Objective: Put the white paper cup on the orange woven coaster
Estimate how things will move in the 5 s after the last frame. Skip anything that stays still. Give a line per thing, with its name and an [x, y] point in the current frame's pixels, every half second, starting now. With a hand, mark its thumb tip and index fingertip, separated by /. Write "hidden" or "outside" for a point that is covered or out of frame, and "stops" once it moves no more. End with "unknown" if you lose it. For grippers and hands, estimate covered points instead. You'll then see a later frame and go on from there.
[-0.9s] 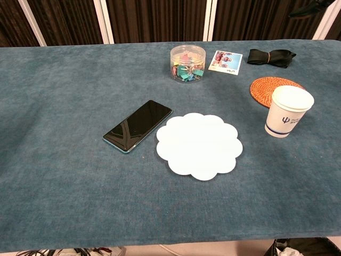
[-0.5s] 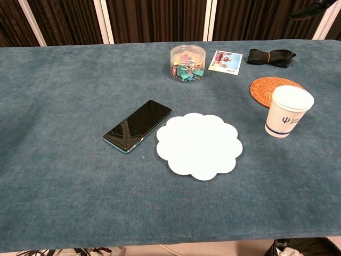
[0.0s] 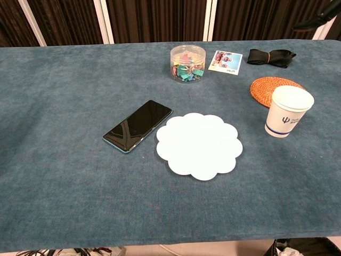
white paper cup: [287, 110] [287, 110] [287, 110] [287, 110] [287, 110] [286, 110] [286, 93] [282, 70] [282, 68] [281, 77] [281, 77]
black five-fingered robot hand: [294, 28]/[312, 0] [304, 32]/[323, 0] [321, 54]/[335, 10] [322, 110]/[321, 57] [298, 128]/[295, 79] [284, 125]/[286, 86] [281, 105]/[287, 68] [277, 80]/[288, 46] [277, 75]/[286, 45] [276, 92]/[279, 52] [321, 73]/[324, 21]

